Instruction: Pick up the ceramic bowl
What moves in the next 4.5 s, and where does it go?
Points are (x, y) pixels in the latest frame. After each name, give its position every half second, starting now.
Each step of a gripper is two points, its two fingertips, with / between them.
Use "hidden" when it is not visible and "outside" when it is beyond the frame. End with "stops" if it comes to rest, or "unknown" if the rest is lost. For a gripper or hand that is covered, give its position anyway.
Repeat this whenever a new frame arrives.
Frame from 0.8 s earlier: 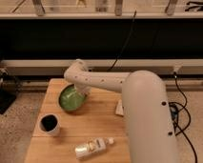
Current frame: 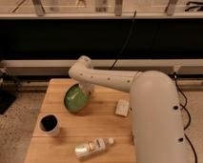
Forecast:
green ceramic bowl: (77, 98) (79, 97) (82, 97) (84, 96) (85, 96) (87, 95) (90, 94) (92, 94) (95, 93) (96, 92)
robot's right gripper: (91, 96)/(90, 96) (93, 95)/(92, 95) (95, 93)/(94, 94) (97, 93)/(95, 93) (98, 92)/(97, 92) (100, 91)/(99, 91) (102, 90)/(100, 91) (104, 89)/(102, 90) (105, 88)/(104, 89) (108, 88)/(106, 88)

